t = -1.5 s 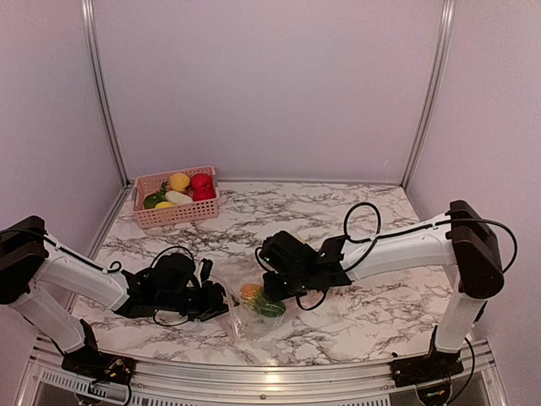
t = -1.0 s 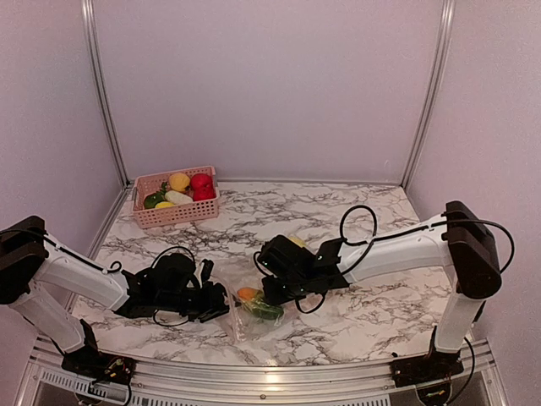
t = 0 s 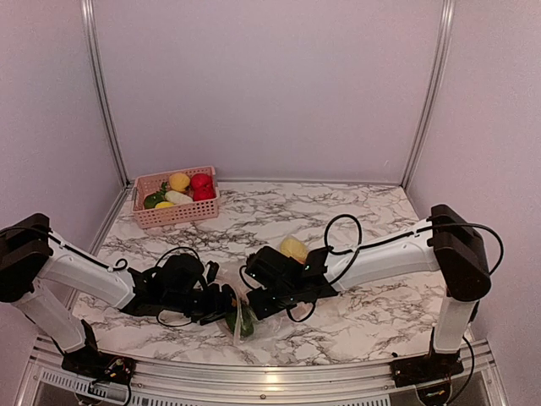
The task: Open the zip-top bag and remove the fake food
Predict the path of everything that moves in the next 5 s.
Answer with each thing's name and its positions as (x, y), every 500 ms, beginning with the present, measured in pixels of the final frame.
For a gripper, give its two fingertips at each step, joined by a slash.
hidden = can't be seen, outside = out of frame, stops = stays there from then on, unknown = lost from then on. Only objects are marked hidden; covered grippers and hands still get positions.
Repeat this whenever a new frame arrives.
green and orange toy mango: (238, 316) (231, 314) (224, 311) (218, 311) (212, 310) (217, 316) (212, 316) (207, 314) (195, 299) (177, 241) (164, 200)
robot's left gripper: (228, 314)/(246, 305) (228, 313)/(243, 306) (220, 306)/(235, 299) (209, 307)/(226, 301) (207, 304)/(223, 299) (212, 311)/(229, 306) (206, 313)/(226, 309) (202, 311)/(219, 308) (188, 298)/(206, 294) (169, 239)/(186, 231) (156, 192)/(171, 182)
robot's right gripper: (251, 308)/(271, 299) (247, 306)/(265, 298) (251, 298)/(269, 293) (251, 296)/(268, 291) (250, 296)/(268, 290) (255, 298)/(275, 292) (260, 298)/(279, 292) (262, 298)/(281, 292) (267, 293)/(286, 288) (265, 282)/(286, 276) (272, 275)/(293, 269)

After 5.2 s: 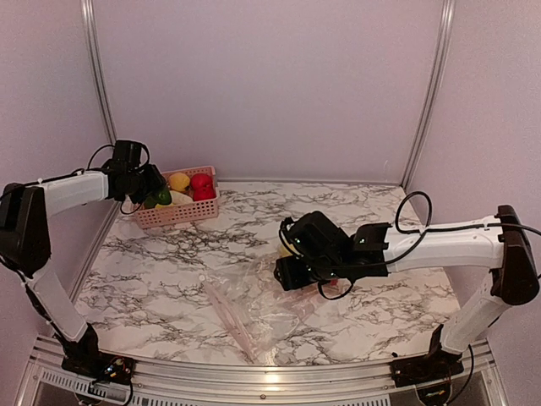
green and orange toy mango: (160, 191) (161, 193) (171, 190) stops
robot's left gripper: (150, 190)/(163, 180) (153, 192)/(165, 182) (149, 191)/(168, 175) (149, 200)/(168, 183) (176, 253)/(195, 240) (186, 288)/(198, 281) (205, 300)/(210, 296) (223, 304)/(228, 302) (232, 308)/(235, 306) stops
robot's right gripper: (275, 275)/(296, 268) (284, 266)/(306, 261) (288, 267)/(310, 262) (295, 269)/(317, 264) (299, 265)/(320, 261) (299, 267)/(319, 262) (299, 267)/(319, 263) (299, 267)/(319, 263) (303, 260)/(318, 259) (309, 260)/(315, 260) (308, 261)/(312, 261)

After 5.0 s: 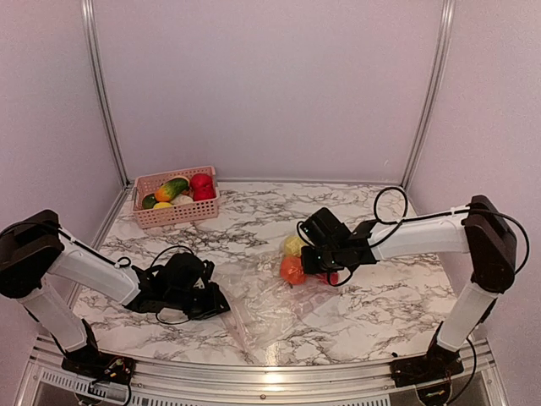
orange toy pumpkin: (294, 270) (290, 271) (287, 271) (289, 271) (291, 271) (286, 274) (276, 280) (268, 283) (264, 285) (259, 286) (253, 288)
robot's right gripper: (308, 262)/(312, 262) (301, 262)/(311, 261) (291, 261)/(300, 260) (297, 261)/(303, 261) (300, 260)/(304, 259) (297, 265)/(302, 265) (285, 276)/(302, 272) (287, 277)/(305, 272) (280, 264)/(292, 262) (274, 274)/(285, 272) (268, 281)/(286, 275)

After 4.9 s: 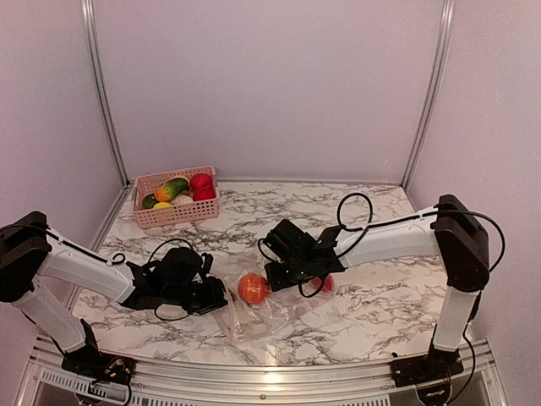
orange toy pumpkin: (254, 288) (246, 289) (244, 289) (243, 289) (239, 292) (234, 295) (233, 294) (229, 291) (221, 290) (208, 286) (196, 270)
robot's left gripper: (225, 302)/(236, 298) (224, 300)/(240, 293) (223, 300)/(242, 293) (223, 300)/(241, 293) (222, 300)/(242, 293) (219, 300)/(241, 292) (221, 299)/(237, 293) (217, 294)/(233, 288) (209, 293)/(225, 288) (195, 291)/(212, 286) (181, 273)/(198, 267)
robot's right gripper: (268, 280)/(286, 275) (262, 286)/(289, 277) (268, 280)/(285, 274) (256, 267)/(269, 263) (251, 282)/(269, 275) (245, 287)/(268, 276) (246, 286)/(267, 277) (247, 285)/(269, 277) (247, 285)/(269, 277) (247, 285)/(269, 277) (244, 277)/(269, 268)

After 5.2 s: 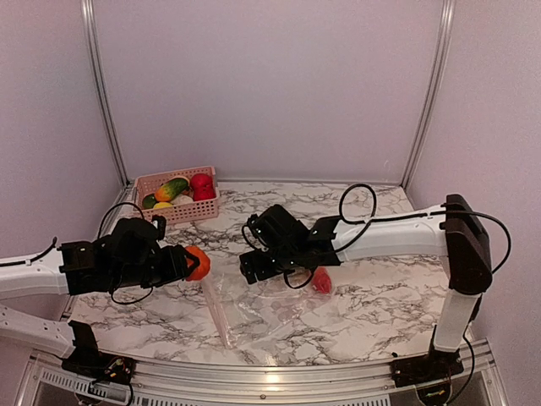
orange toy pumpkin: (193, 263) (168, 209) (157, 192) (148, 178) (152, 185) stops
robot's left gripper: (180, 267)/(197, 261) (157, 217)/(173, 206) (137, 196)/(151, 185) (137, 183)/(149, 172) (140, 191)/(157, 177) (134, 187)/(155, 170) (142, 211)/(163, 190) (160, 245)/(179, 229) (169, 264)/(178, 256) (184, 285)/(188, 282) (209, 300)/(212, 298)
robot's right gripper: (242, 270)/(271, 261) (252, 256)/(285, 247) (268, 252)/(302, 245) (276, 246)/(312, 239) (281, 248)/(316, 242) (281, 248)/(316, 242) (281, 250)/(316, 244) (283, 253)/(318, 247) (283, 257)/(319, 251) (290, 259)/(324, 253) (304, 259)/(336, 255)

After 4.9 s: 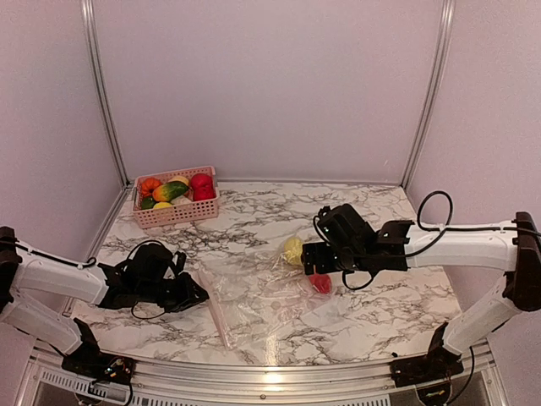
clear zip-top bag: (262, 293) (262, 293) (262, 293) (263, 293) (265, 291) (268, 287) (261, 283) (253, 282) stops
pale yellow round toy food: (296, 251) (296, 251) (297, 251) (297, 251) (299, 251) (308, 250) (303, 251) (291, 253) stops
red oblong toy fruit: (319, 277) (319, 277) (320, 277) (321, 277) (323, 276) (321, 279) (309, 281) (293, 282) (291, 282) (295, 281) (296, 281)
robot's left gripper: (205, 298)/(209, 296) (216, 301)/(219, 299) (217, 302)/(219, 301) (217, 302)/(220, 300) (219, 301)/(222, 299) (227, 296)/(230, 295) (227, 296)/(230, 294) (224, 295)/(227, 293) stops
robot's right gripper: (303, 258)/(335, 254) (314, 264)/(339, 262) (316, 268)/(333, 267) (321, 268)/(327, 268) (326, 268)/(329, 268) (333, 274)/(334, 274) (319, 282)/(322, 281) (304, 282)/(315, 278) (303, 282)/(318, 277) (303, 269)/(320, 265) (301, 267)/(310, 265)

